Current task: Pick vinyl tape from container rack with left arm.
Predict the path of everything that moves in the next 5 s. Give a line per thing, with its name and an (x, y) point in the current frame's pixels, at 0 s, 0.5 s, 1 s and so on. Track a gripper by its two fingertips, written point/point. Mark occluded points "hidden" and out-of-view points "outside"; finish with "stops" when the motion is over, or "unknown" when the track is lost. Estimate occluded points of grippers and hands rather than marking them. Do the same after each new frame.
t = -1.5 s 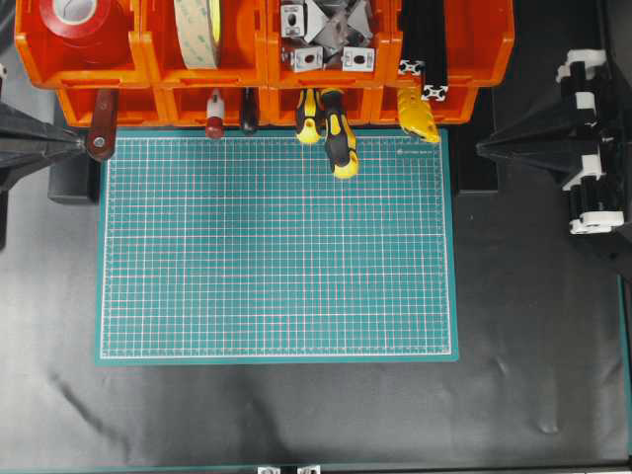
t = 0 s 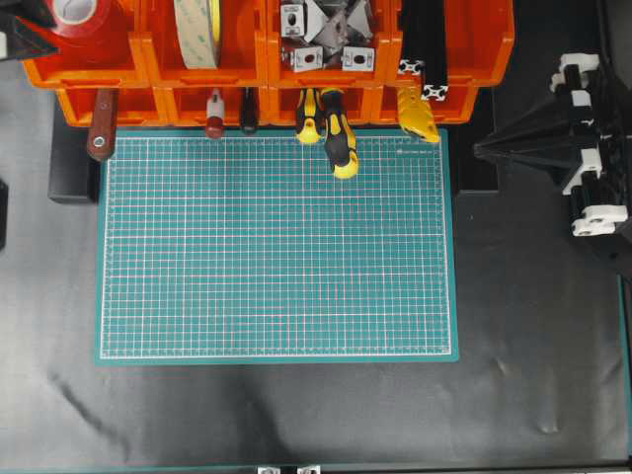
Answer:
red vinyl tape roll: (76, 10) (76, 10) (76, 10) (79, 12) (67, 6) (38, 45) (143, 257) (239, 288) (250, 265) (253, 265) hidden
robot's left gripper: (63, 17)/(63, 61) outside/(82, 87) (91, 7)/(92, 89) (91, 25)/(92, 70) (91, 35)/(90, 58) (43, 72)/(39, 100) (156, 293)/(146, 319) (242, 295)/(237, 314) (255, 277)/(250, 296) (255, 277)/(250, 298) (262, 254)/(244, 320)
robot's right gripper: (487, 151)/(485, 139) (486, 152)/(485, 140) (486, 153)/(485, 141) (486, 153)/(485, 141) (487, 153)/(485, 141) (491, 151)/(490, 139) (495, 150)/(493, 138) (496, 150)/(494, 138) stops

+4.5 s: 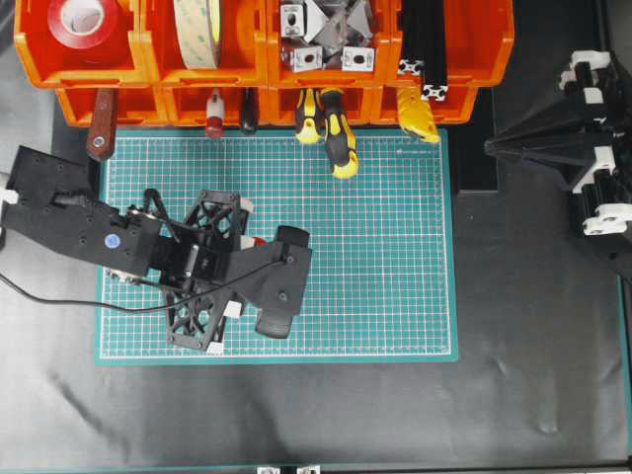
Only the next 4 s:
robot's left gripper: (255, 277)/(251, 296) (262, 253)/(243, 320) (216, 231)/(198, 307) (104, 198)/(75, 286) (38, 163)/(5, 258) (43, 167)/(10, 258) (45, 169)/(12, 258) (50, 173)/(15, 259) (44, 173)/(8, 259)

